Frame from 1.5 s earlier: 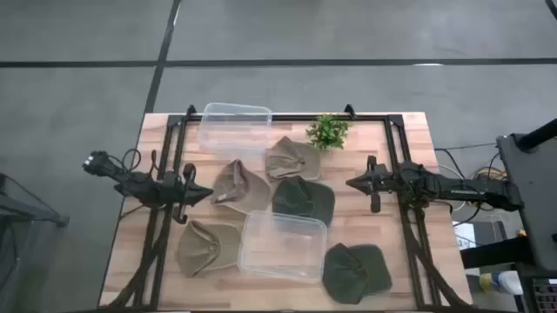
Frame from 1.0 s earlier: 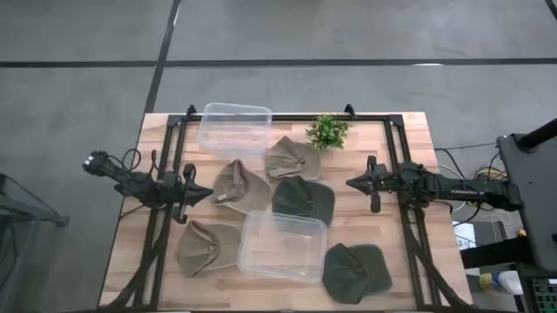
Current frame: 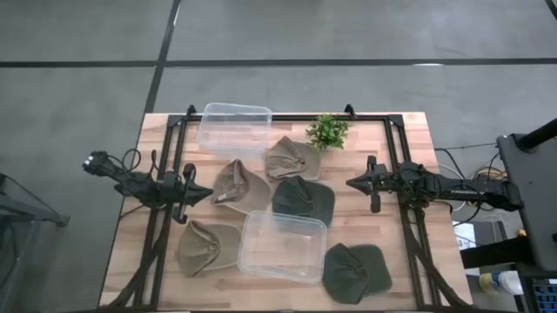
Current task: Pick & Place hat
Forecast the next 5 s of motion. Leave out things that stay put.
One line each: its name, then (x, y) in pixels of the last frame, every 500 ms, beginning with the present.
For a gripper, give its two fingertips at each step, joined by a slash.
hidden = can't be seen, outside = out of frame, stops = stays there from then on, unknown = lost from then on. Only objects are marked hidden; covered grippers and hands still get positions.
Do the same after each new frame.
dark green cap: (356, 273) (356, 273) (356, 273) (356, 273) (356, 273) (356, 273) (356, 273) (362, 262) (352, 250) (328, 242) (305, 235)
robot's right gripper: (345, 183)/(345, 183) (346, 182)/(346, 182) (346, 177)/(346, 177) (347, 206)/(344, 201) (353, 227)/(350, 220) (363, 246)/(361, 238) (359, 254)/(358, 248) (372, 245)/(372, 245) (387, 214)/(387, 214) (375, 196)/(375, 196) (334, 214)/(334, 213)

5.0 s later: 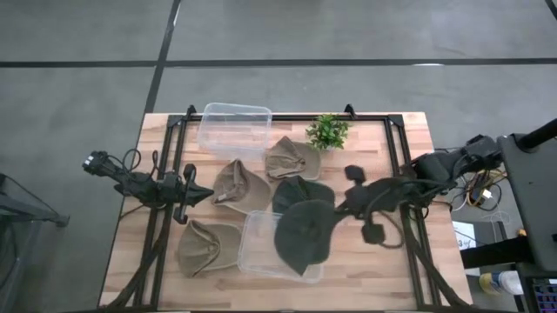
dark green cap: (305, 235) (293, 242) (282, 249) (276, 252) (278, 248) (280, 249) stops
robot's right gripper: (334, 214)/(334, 213) (306, 230)/(306, 229) (298, 233)/(298, 233) (302, 231)/(302, 231) (302, 232)/(302, 232) (303, 234)/(303, 234) (302, 243)/(301, 233) (307, 238)/(305, 223) (323, 223)/(322, 207) (336, 192)/(341, 179) (345, 182)/(353, 175)

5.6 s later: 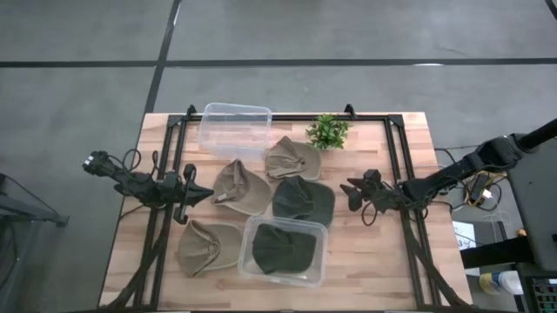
dark green cap: (304, 201) (304, 201) (304, 200) (306, 195) (309, 186) (311, 178) (309, 172) (308, 183) (303, 210) (287, 246) (281, 248)
robot's right gripper: (340, 185)/(346, 180) (333, 191)/(339, 185) (324, 192)/(331, 185) (327, 187)/(327, 187) (334, 178)/(334, 178) (334, 170)/(335, 170) (335, 162)/(335, 162) (340, 167)/(340, 167) (337, 196)/(337, 195) (314, 225)/(314, 225) (303, 228)/(303, 228)

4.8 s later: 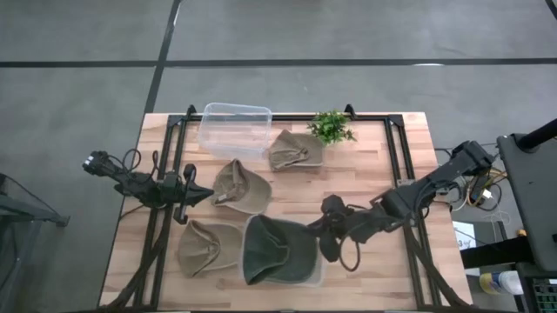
robot's right gripper: (304, 230)/(304, 230) (304, 229)/(304, 229) (303, 238)/(308, 230) (299, 210)/(303, 198) (295, 179)/(300, 167) (294, 161)/(297, 150) (295, 151)/(297, 142) (307, 156)/(308, 147) (312, 162)/(313, 153) (310, 166)/(310, 157) (310, 169)/(310, 161)

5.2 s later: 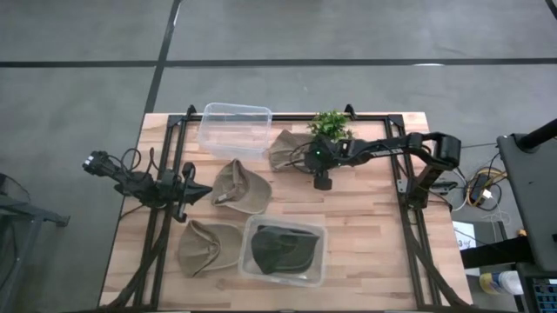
tan cap: (295, 150) (293, 150) (297, 139) (292, 120) (282, 101) (259, 100) (236, 99) (230, 103) (232, 114) (237, 126) (239, 130)
robot's right gripper: (309, 171)/(309, 163) (305, 161)/(305, 160) (304, 149)/(304, 149) (303, 129)/(303, 128) (293, 107)/(293, 107) (266, 105)/(266, 105) (247, 115)/(247, 114) (242, 118)/(242, 118) (241, 128)/(242, 124) (240, 138)/(242, 127) (258, 157)/(258, 147)

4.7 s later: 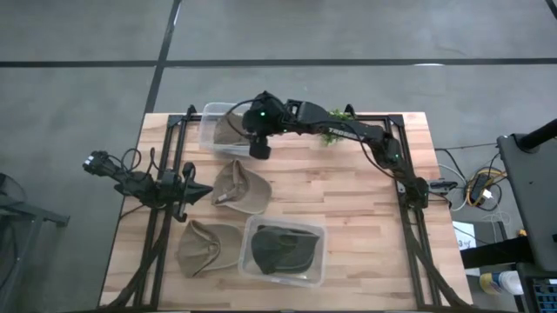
tan cap with white tag: (241, 189) (241, 189) (241, 189) (241, 189) (241, 189) (241, 189) (240, 189) (238, 188) (236, 188) (232, 186) (225, 181)
robot's right gripper: (245, 137)/(247, 125) (262, 161)/(262, 151) (262, 175)/(262, 165) (258, 180)/(260, 170) (262, 184)/(264, 174) (262, 185)/(265, 176) (261, 186)/(264, 177) (260, 182)/(260, 181) (256, 175)/(256, 175) (252, 171)/(252, 171) (244, 163)/(244, 162)

